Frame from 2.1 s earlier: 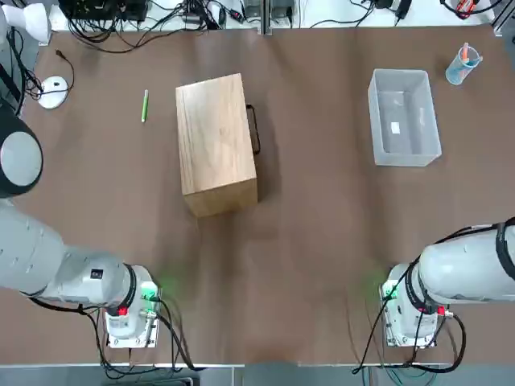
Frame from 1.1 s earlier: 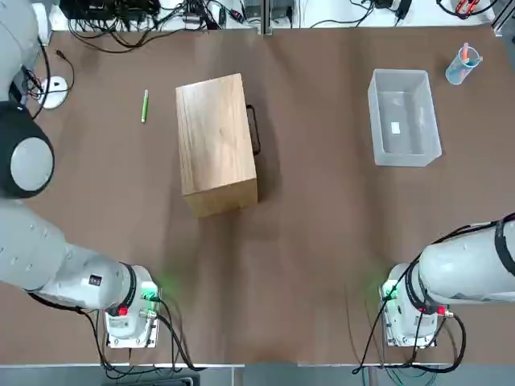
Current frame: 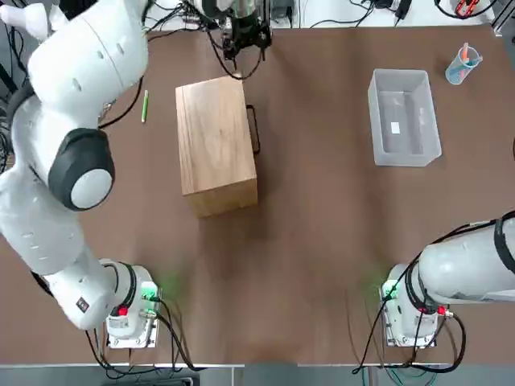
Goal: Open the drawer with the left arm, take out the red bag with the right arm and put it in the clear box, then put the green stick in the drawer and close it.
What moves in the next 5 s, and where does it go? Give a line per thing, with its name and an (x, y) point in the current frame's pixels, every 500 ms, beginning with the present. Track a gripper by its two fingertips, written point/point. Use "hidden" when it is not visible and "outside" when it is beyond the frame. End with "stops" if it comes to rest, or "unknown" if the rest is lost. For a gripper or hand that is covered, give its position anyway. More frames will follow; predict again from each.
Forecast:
wooden drawer with black handle: (230, 135) (230, 135) (230, 135) (230, 135) (230, 135) (231, 135) (235, 135) (244, 134) (254, 132) (261, 131) (265, 130)
left gripper: (236, 69)/(264, 60) (257, 91)/(281, 80) (263, 112)/(285, 102) (257, 118)/(279, 113) (256, 124)/(277, 120) (256, 129)/(276, 125) (259, 130)/(272, 128) (267, 130)/(272, 129) (278, 127)/(282, 127) (283, 125)/(291, 123) (285, 123)/(301, 120)

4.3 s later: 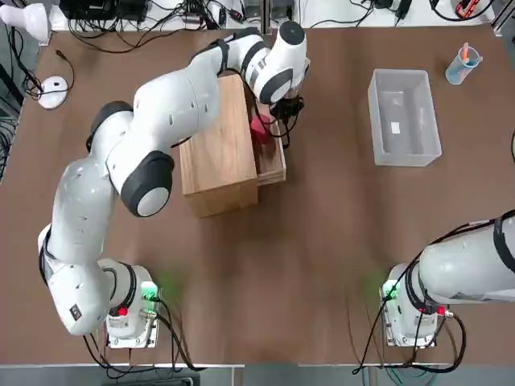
left gripper: (282, 125)/(287, 125) (284, 124)/(297, 121) (279, 115)/(299, 110) (264, 95)/(287, 88) (249, 75)/(276, 66) (127, 82)/(145, 78) outside (107, 39)/(135, 39) (115, 63)/(139, 62) (128, 84)/(148, 83) (134, 93)/(153, 92)
right gripper: outside outside outside outside outside outside (327, 76)/(313, 54) (295, 106)/(287, 83) (274, 129)/(271, 106) (271, 142)/(269, 118) (272, 139)/(270, 116)

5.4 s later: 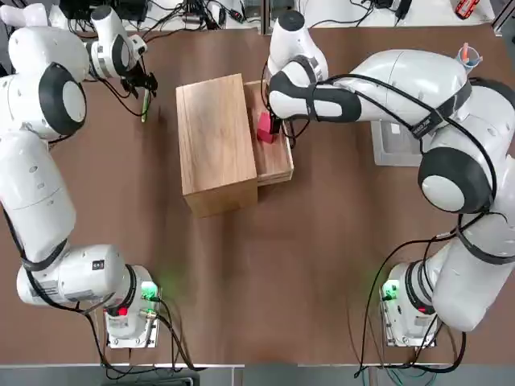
small red bag: (266, 127) (266, 127) (266, 127) (266, 127) (266, 127) (265, 132) (263, 133) (267, 118) (285, 90) (322, 63) (379, 56)
green stick: (145, 106) (145, 106) (144, 105) (142, 94) (140, 71) (151, 57) (165, 55) (177, 54) (193, 54) (228, 68) (261, 102)
left gripper: (137, 98)/(155, 96) (140, 109)/(154, 109) (142, 107)/(148, 107) (140, 95)/(146, 95) (137, 71)/(144, 71) (148, 56)/(155, 56) (161, 54)/(169, 53) (174, 53)/(181, 52) (190, 52)/(198, 51) (224, 66)/(232, 64) (257, 100)/(265, 98)
right gripper: (273, 134)/(270, 113) (273, 135)/(270, 113) (270, 136)/(269, 114) (267, 139)/(266, 116) (266, 142)/(266, 119) (265, 148)/(264, 125) (265, 148)/(264, 129) (270, 132)/(268, 113) (288, 102)/(285, 83) (328, 72)/(320, 54) (387, 63)/(374, 47)

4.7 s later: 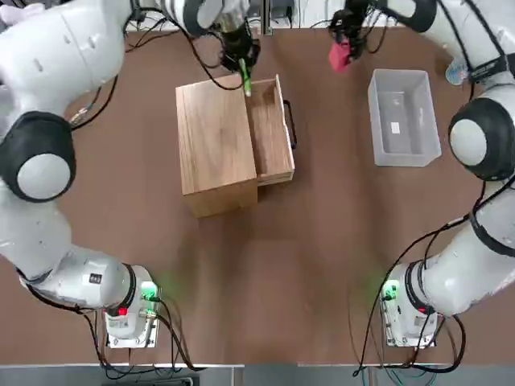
small red bag: (340, 55) (395, 61) (407, 84) (410, 101) (408, 105) stops
green stick: (245, 77) (267, 111) (269, 117) (275, 126) stops
left gripper: (241, 75)/(249, 73) (263, 109)/(271, 107) (262, 113)/(272, 111) (247, 100)/(266, 97) (200, 55)/(228, 49) (143, 27)/(179, 19) (87, 29)/(121, 24) outside outside outside outside
right gripper: (348, 62)/(337, 45) (404, 66)/(389, 52) (417, 85)/(400, 76) (420, 101)/(402, 95) (417, 99)/(397, 96) (416, 77)/(394, 76) (376, 75)/(354, 61) (324, 91)/(305, 71) (309, 104)/(299, 89) (297, 116)/(294, 106) (295, 121)/(293, 114)

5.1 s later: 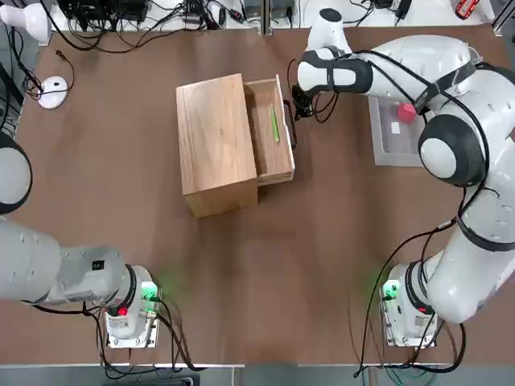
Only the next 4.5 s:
wooden drawer with black handle: (266, 130) (266, 130) (260, 130) (240, 133) (230, 135) stops
right gripper: (295, 121)/(293, 115) (295, 125)/(292, 118) (285, 129)/(283, 122) (266, 135)/(264, 128) (259, 134)/(257, 128) (289, 110)/(288, 104) (385, 60)/(379, 57) (443, 18)/(423, 11) outside outside

